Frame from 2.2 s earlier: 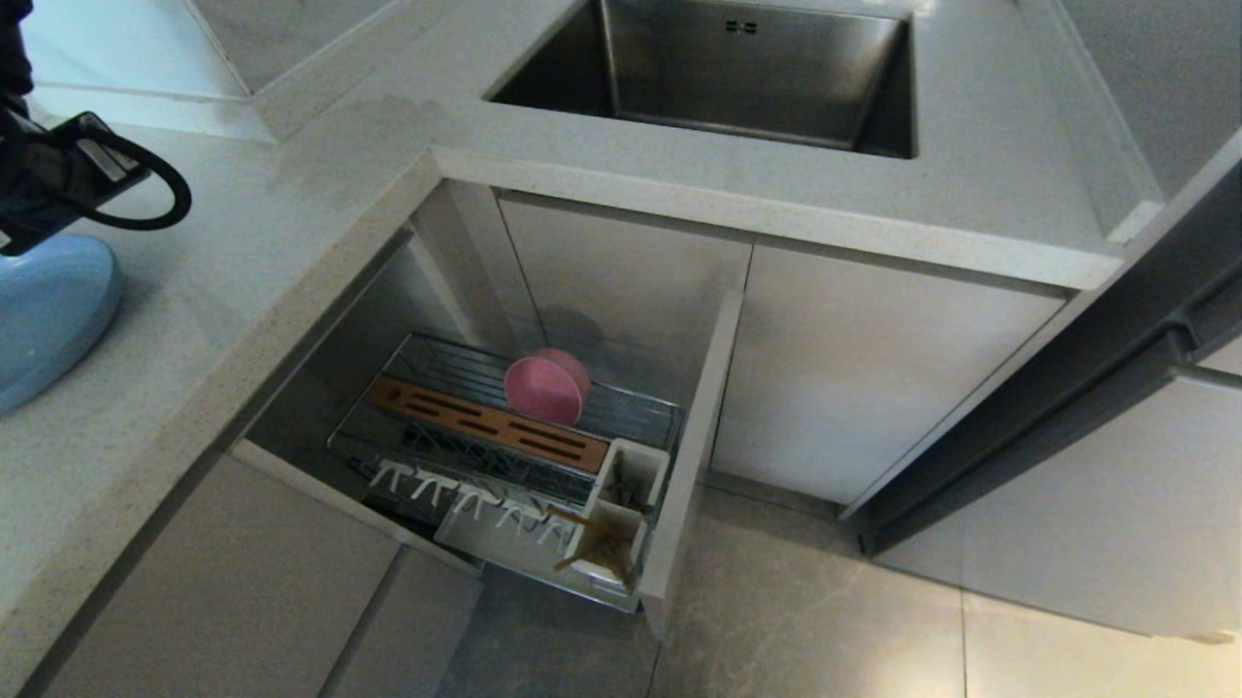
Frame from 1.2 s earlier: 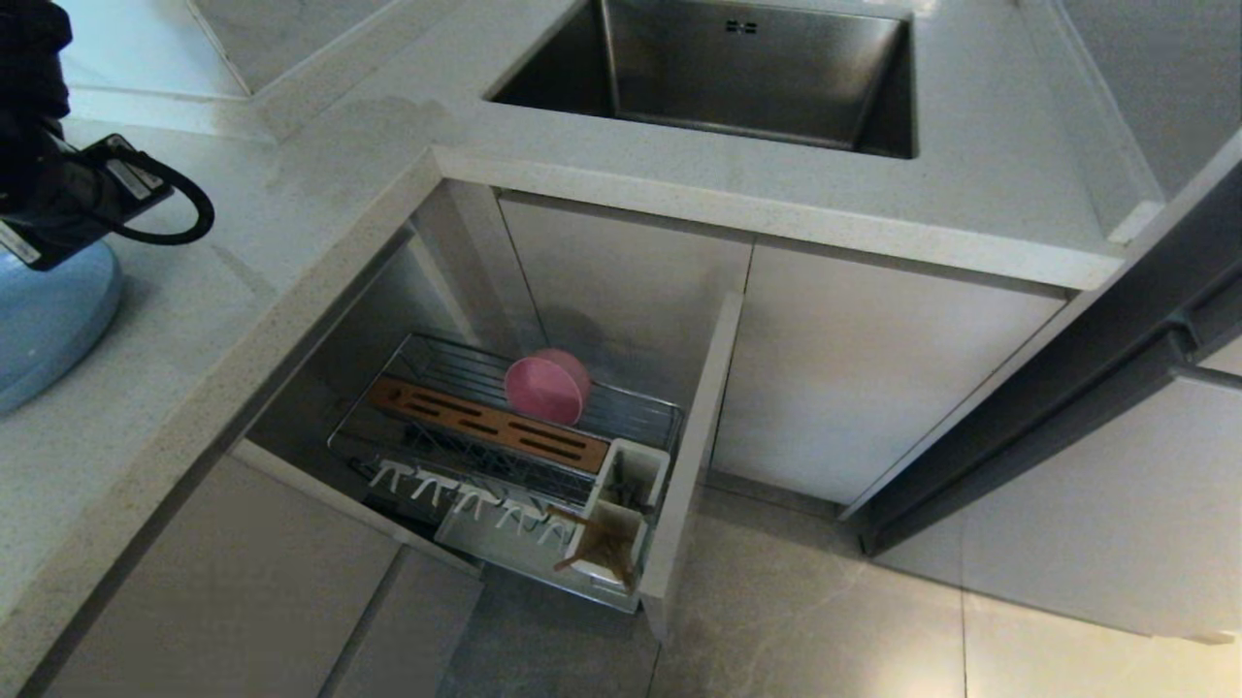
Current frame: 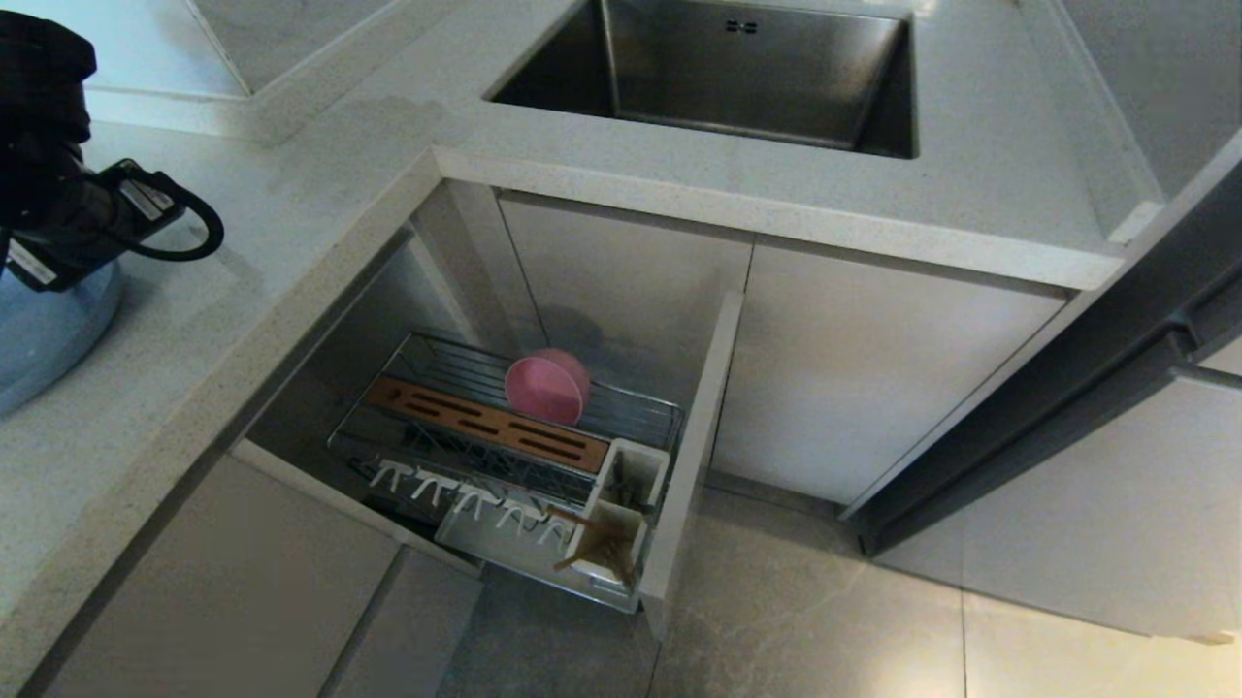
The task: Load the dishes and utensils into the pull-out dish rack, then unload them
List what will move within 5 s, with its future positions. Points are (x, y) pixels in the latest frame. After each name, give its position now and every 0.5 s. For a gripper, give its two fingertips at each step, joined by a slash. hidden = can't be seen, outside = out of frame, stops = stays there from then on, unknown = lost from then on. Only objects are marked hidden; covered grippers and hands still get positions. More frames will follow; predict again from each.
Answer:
blue plate: (12, 326) (13, 314) (13, 302) (13, 299) (16, 287) hidden hidden hidden hidden (213, 184) (310, 260)
robot's left gripper: (59, 272)/(172, 210) (83, 259)/(150, 221) (113, 239)/(118, 237) (105, 232)/(110, 230) (52, 159)/(55, 158) outside outside outside outside outside (237, 103)/(236, 99)

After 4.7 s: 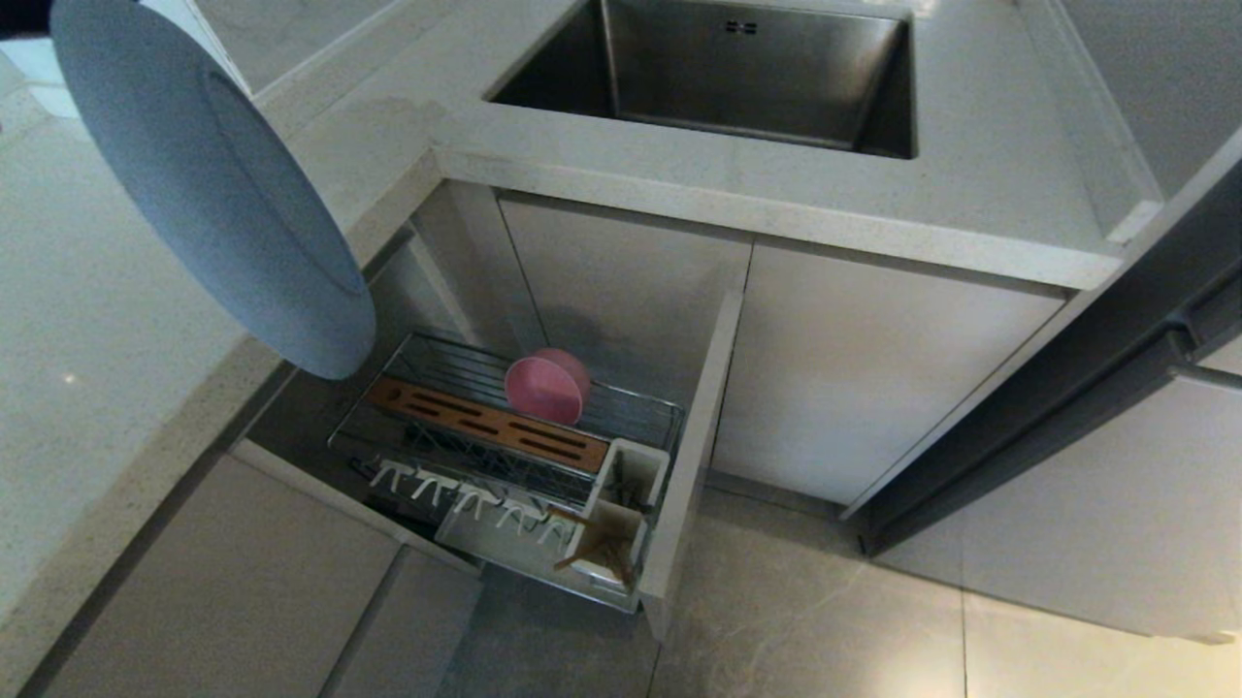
blue plate: (213, 184) (372, 312) (454, 383) (475, 403) (472, 408) (476, 421) (478, 429) (479, 432) (484, 409) stops
robot's left gripper: outside (318, 188)/(318, 184) (413, 270)/(413, 268) (431, 305)/(431, 303) (428, 309)/(429, 307) (445, 333)/(445, 331) (449, 349)/(450, 347) (452, 347)/(452, 345) (451, 322)/(452, 320) (454, 314)/(454, 312) (456, 325)/(456, 323)

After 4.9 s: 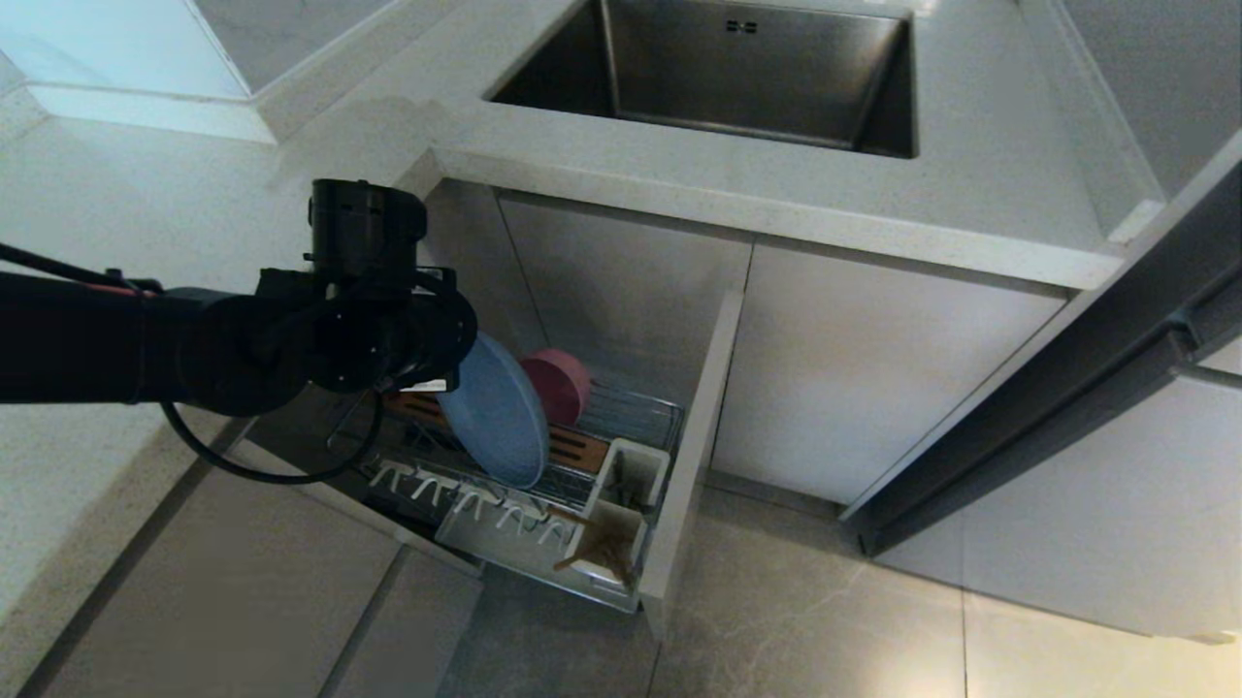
blue plate: (491, 405) (492, 414) (492, 421) (495, 426) (499, 442) (501, 449) stops
robot's left gripper: (455, 321)/(455, 319) (457, 334)/(457, 332) (461, 350)/(461, 348) (464, 366)/(464, 364) (469, 390)/(470, 388) (473, 404)/(473, 402) (473, 400)/(474, 397) (467, 418)/(478, 365) (454, 414)/(471, 337) (441, 401)/(467, 309) (415, 351)/(436, 272)

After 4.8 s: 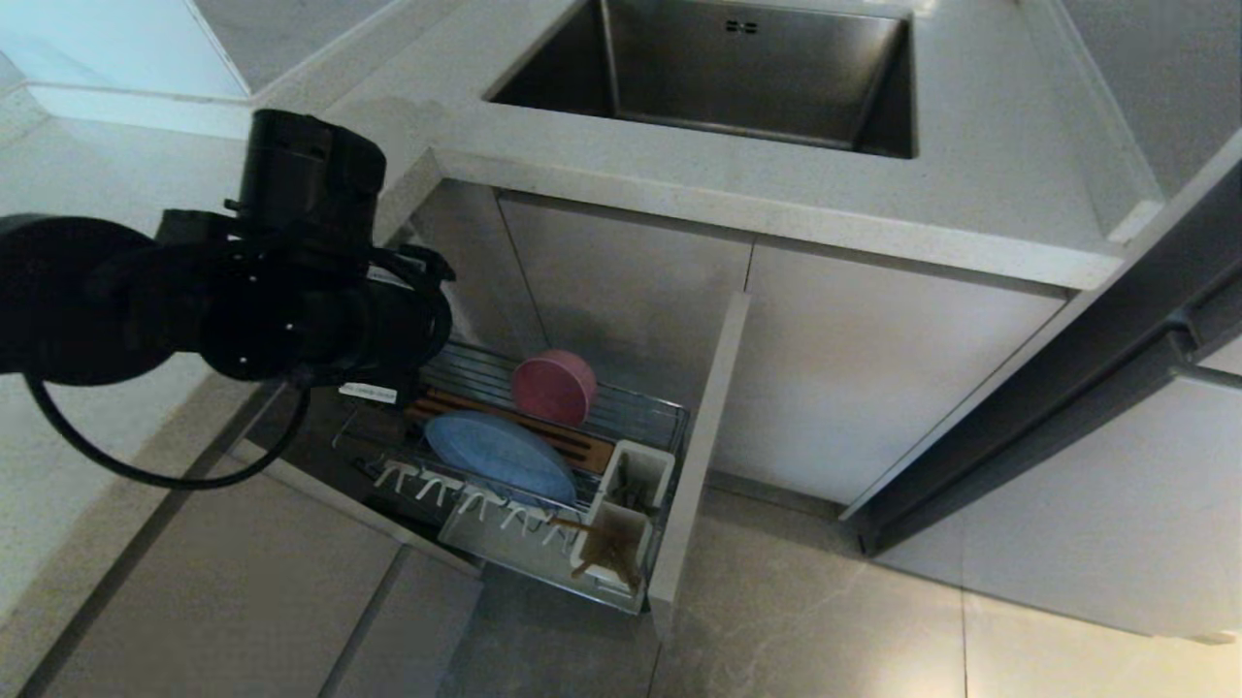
robot's left gripper: (421, 378)/(449, 274) (415, 306)/(430, 262) (394, 247)/(395, 245) (103, 146)/(106, 143) outside outside outside outside outside stops

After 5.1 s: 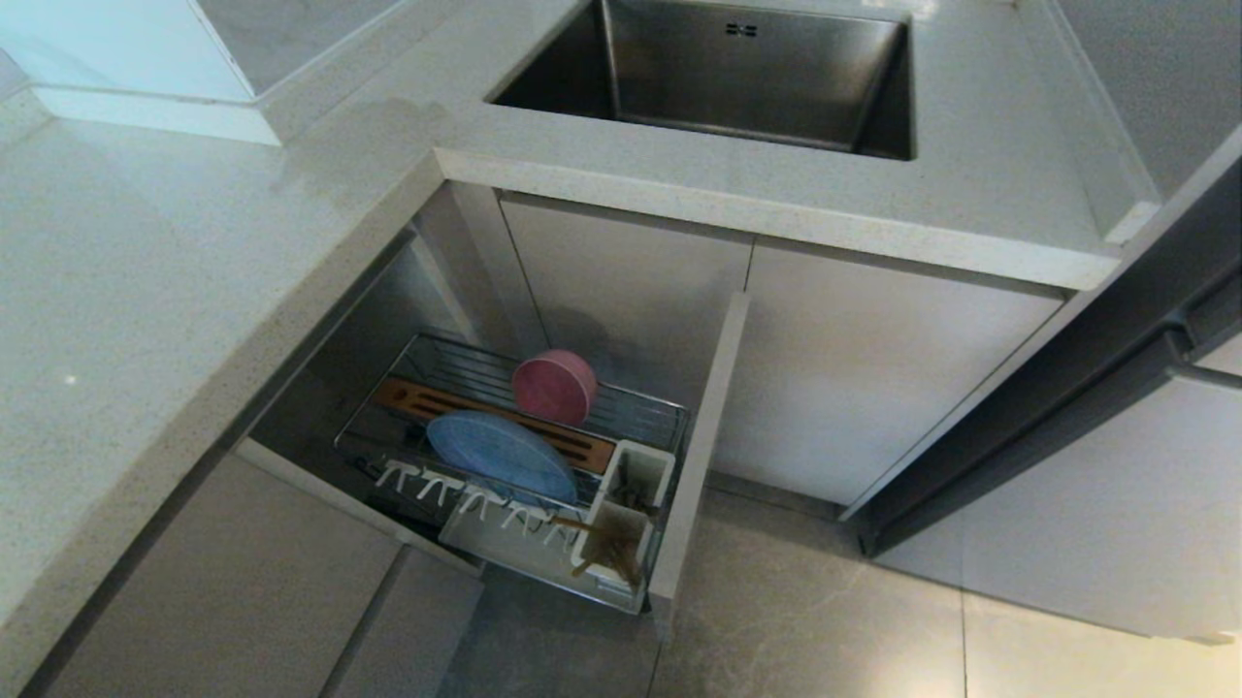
robot's left gripper: outside outside outside outside outside outside (9, 214)/(12, 215) (313, 270)/(316, 270) (444, 353)/(446, 352) (466, 415)/(468, 414) (447, 435)/(503, 403)

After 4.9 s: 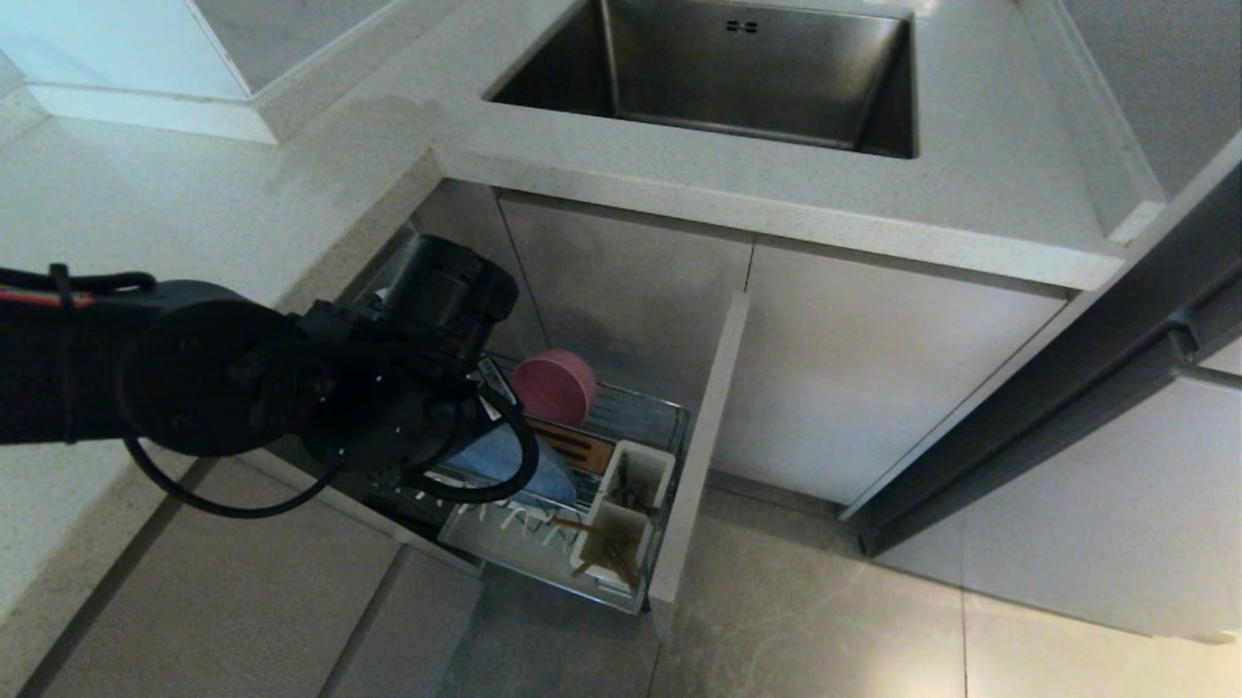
blue plate: (499, 456) (499, 456) (499, 456) (499, 456) (499, 456) (488, 452) (474, 446) (445, 435) (404, 397) (470, 394) (418, 327)
robot's left gripper: (447, 433)/(497, 404) (445, 441)/(519, 396) (457, 454)/(535, 405) (460, 460)/(539, 410) (451, 461)/(529, 410) (467, 451)/(515, 420) (483, 439)/(501, 427) (483, 419)/(495, 411) (494, 374)/(499, 371) (573, 380)/(578, 377) (583, 351)/(591, 349)

